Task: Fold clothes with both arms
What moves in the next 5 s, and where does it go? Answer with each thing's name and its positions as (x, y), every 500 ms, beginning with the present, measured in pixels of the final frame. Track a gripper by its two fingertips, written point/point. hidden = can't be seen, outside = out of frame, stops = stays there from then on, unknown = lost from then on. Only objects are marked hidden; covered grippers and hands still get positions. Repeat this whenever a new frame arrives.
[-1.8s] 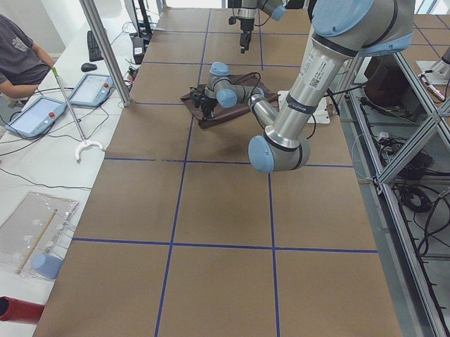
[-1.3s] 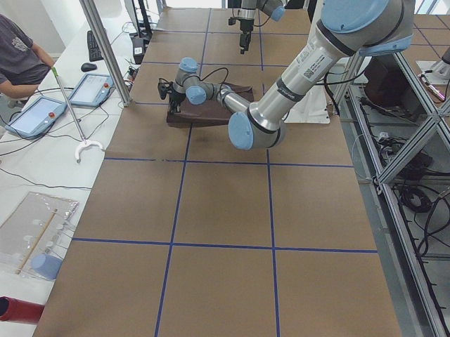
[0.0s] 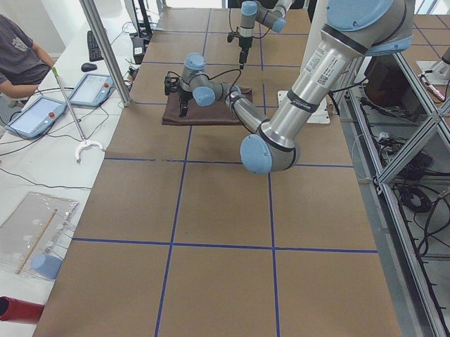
robot's left gripper: (180, 116)/(180, 102) (193, 111)/(193, 96) (194, 112)/(195, 97) (195, 112)/(195, 97) (196, 112)/(196, 97) (197, 111)/(197, 97) (197, 110)/(197, 96) (201, 110)/(200, 96) (235, 115)/(229, 103) (254, 121)/(245, 110) (255, 123)/(247, 112)
robot's right gripper: (242, 70)/(245, 64) (248, 88)/(249, 78) (250, 95)/(250, 84) (249, 95)/(249, 84) (249, 93)/(249, 82) (246, 89)/(246, 78) (245, 79)/(245, 68) (237, 73)/(238, 62) (236, 69)/(237, 61) stops

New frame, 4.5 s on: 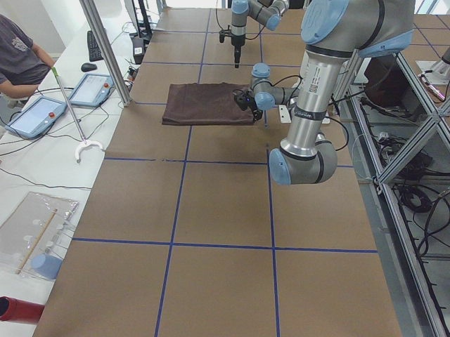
robot's left gripper: (254, 121)/(245, 110) (255, 123)/(247, 112) (255, 123)/(247, 113) (253, 124)/(245, 114) (252, 124)/(246, 116) stops
robot's right gripper: (237, 68)/(237, 60) (237, 68)/(237, 60) (237, 68)/(237, 60) (237, 68)/(237, 60) (237, 68)/(237, 60) (237, 68)/(237, 60) (237, 68)/(238, 60) (241, 73)/(245, 65) (240, 82)/(247, 75) (240, 90)/(247, 83) (242, 91)/(249, 84)

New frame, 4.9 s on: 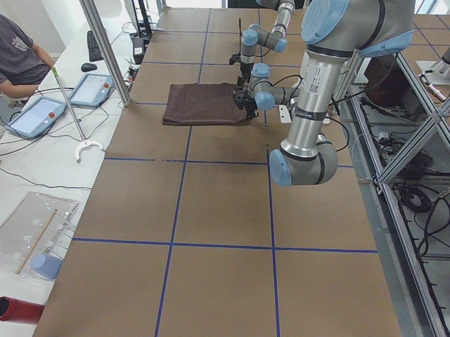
dark brown garment: (209, 105) (209, 105) (209, 105) (209, 104) (209, 103) (213, 103) (218, 104) (221, 104) (217, 104) (214, 105) (212, 105)
robot's left gripper: (248, 118)/(248, 118) (247, 118)/(247, 118) (247, 118)/(247, 118) (247, 118)/(247, 118) (247, 118)/(247, 118) (247, 118)/(247, 118) (252, 112)/(252, 111) (264, 106)/(264, 106) (256, 105)/(256, 105) (231, 103)/(231, 103) (203, 108)/(203, 108)
robot's right gripper: (241, 91)/(248, 84) (244, 93)/(250, 85) (244, 93)/(250, 86) (245, 92)/(249, 88) (246, 91)/(247, 90) (245, 90)/(246, 90) (247, 86)/(248, 86) (259, 81)/(259, 80) (250, 80)/(250, 79) (229, 81)/(230, 81) (210, 84)/(211, 84)

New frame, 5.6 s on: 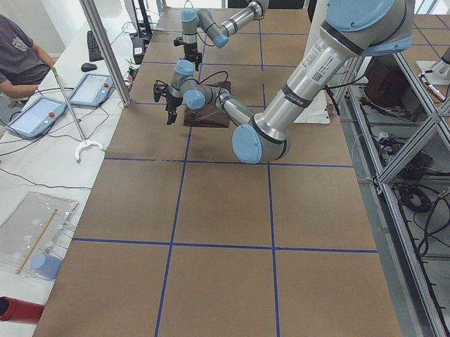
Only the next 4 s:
robot's left gripper: (169, 124)/(168, 112) (164, 128)/(165, 113) (141, 160)/(150, 143) (137, 216)/(156, 199) (157, 251)/(175, 231) (179, 239)/(189, 215) (187, 231)/(196, 208) stops
robot's right gripper: (189, 76)/(197, 73) (184, 64)/(195, 60) (185, 39)/(192, 33) (204, 9)/(204, 3) outside outside (227, 1)/outside stops

